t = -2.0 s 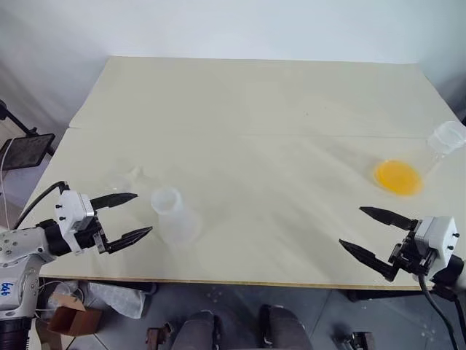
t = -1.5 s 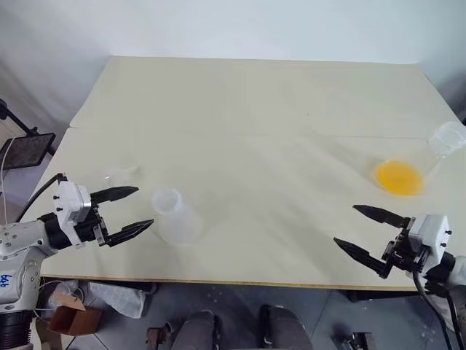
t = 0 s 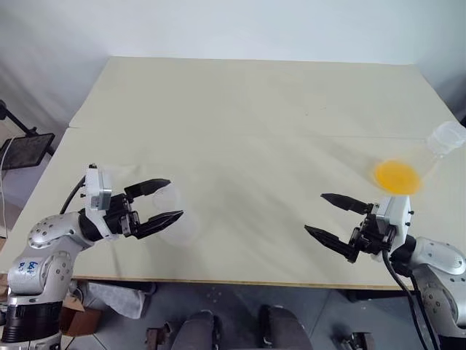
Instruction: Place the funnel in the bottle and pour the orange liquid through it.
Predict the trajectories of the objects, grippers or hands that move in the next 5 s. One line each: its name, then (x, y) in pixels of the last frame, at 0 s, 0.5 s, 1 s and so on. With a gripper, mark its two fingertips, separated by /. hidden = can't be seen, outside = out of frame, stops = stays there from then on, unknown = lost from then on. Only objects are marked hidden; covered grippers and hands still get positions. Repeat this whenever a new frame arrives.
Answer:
frosted plastic conical flask: (176, 217) (179, 215) (224, 182) (271, 176) stops
clear plastic funnel: (120, 177) (120, 177) hidden (120, 177) (120, 177) (120, 177) (120, 177) (120, 177) (120, 177) (127, 170) (138, 157)
left gripper: (171, 182)/(183, 211) (175, 187)/(188, 210) (222, 152)/(234, 177) (281, 150)/(288, 174) (284, 149)/(290, 181) (242, 161)/(246, 192) (134, 189)/(156, 209) (52, 231)/(87, 238) (99, 186)/(128, 195) (123, 172)/(143, 178) (143, 168)/(146, 170)
right gripper: (320, 195)/(304, 225) (324, 196)/(305, 227) (350, 201)/(325, 229) (408, 238)/(366, 254) (402, 222)/(358, 241) (377, 203)/(341, 226) (317, 185)/(295, 218) (283, 184)/(271, 222) (286, 184)/(273, 221) (293, 185)/(277, 221) (301, 188)/(282, 222)

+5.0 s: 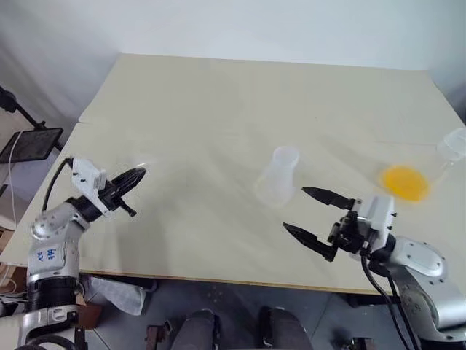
clear plastic funnel: (138, 157) (245, 123) (272, 134) (283, 141) (285, 145) stops
left gripper: (143, 168)/(146, 170) (236, 128)/(238, 133) (262, 135)/(263, 139) (274, 137)/(273, 148) (282, 134)/(273, 164) (282, 133)/(269, 174) (235, 142)/(235, 176) (189, 150)/(200, 179) (196, 154)/(207, 184) (200, 158)/(211, 188) (200, 158)/(211, 189)
right gripper: (301, 188)/(282, 222) (333, 208)/(308, 237) (341, 208)/(311, 234) (340, 207)/(309, 233) (344, 207)/(313, 233) (358, 210)/(326, 234) (412, 224)/(385, 240) (465, 237)/(443, 245) (465, 183)/(439, 189) (465, 147)/(434, 150) (464, 139)/(440, 144)

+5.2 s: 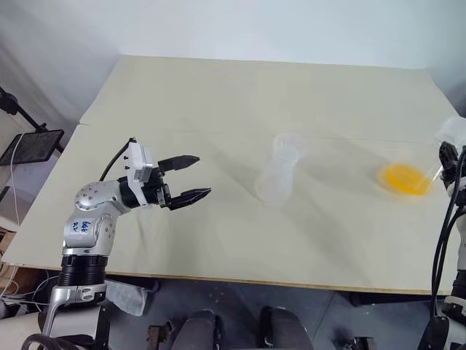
tall clear juice carafe: (424, 158) (426, 161) (427, 164) (426, 163) (427, 162) (429, 162) (399, 148) (369, 135) (353, 119) (347, 108) (348, 104)
right gripper: (463, 136)/(443, 141) (465, 141)/(443, 145) (465, 144)/(437, 148) (465, 141)/(430, 145) (465, 132)/(428, 134) (464, 133)/(435, 136) (425, 117)/(393, 129) (386, 101)/(351, 122) (351, 89)/(324, 118) (324, 89)/(309, 125) (319, 93)/(307, 128)

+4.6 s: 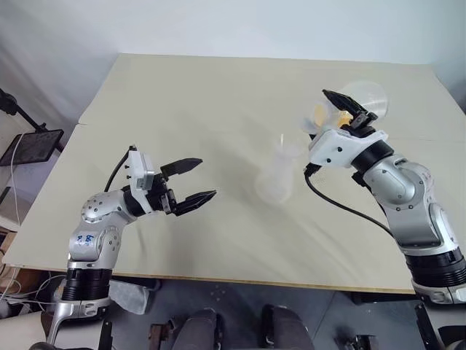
tall clear juice carafe: (347, 108) (349, 103) (345, 104) (347, 100) (348, 96) (347, 92) (347, 90) (347, 88) (348, 87) (349, 84) (350, 80)
left gripper: (203, 160)/(216, 191) (205, 159)/(218, 190) (205, 158)/(219, 190) (206, 158)/(220, 189) (206, 157)/(221, 188) (207, 157)/(222, 187) (208, 157)/(222, 187) (209, 155)/(223, 186) stops
right gripper: (323, 90)/(308, 125) (317, 94)/(307, 128) (308, 101)/(303, 132) (307, 99)/(303, 130) (306, 97)/(303, 128) (304, 95)/(302, 127) (303, 95)/(302, 128) (303, 95)/(302, 127) (302, 95)/(303, 127) (303, 94)/(304, 126) (303, 91)/(304, 123)

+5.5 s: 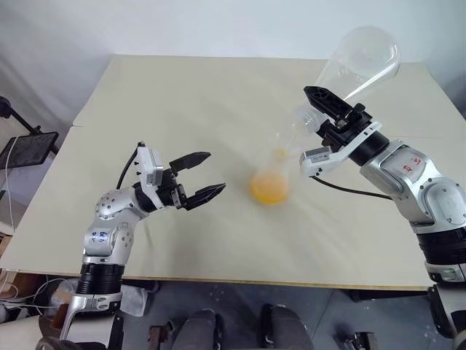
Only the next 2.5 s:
tall clear juice carafe: (351, 77) (352, 88) (400, 132) (415, 147) (418, 152) (420, 155)
left gripper: (211, 154)/(226, 184) (211, 154)/(226, 184) (212, 152)/(226, 183) (211, 152)/(225, 183) (205, 158)/(217, 189) (195, 168)/(206, 199)
right gripper: (304, 88)/(304, 120) (325, 74)/(311, 113) (418, 100)/(389, 114) (450, 110)/(413, 114) (444, 131)/(408, 140) (427, 163)/(394, 185)

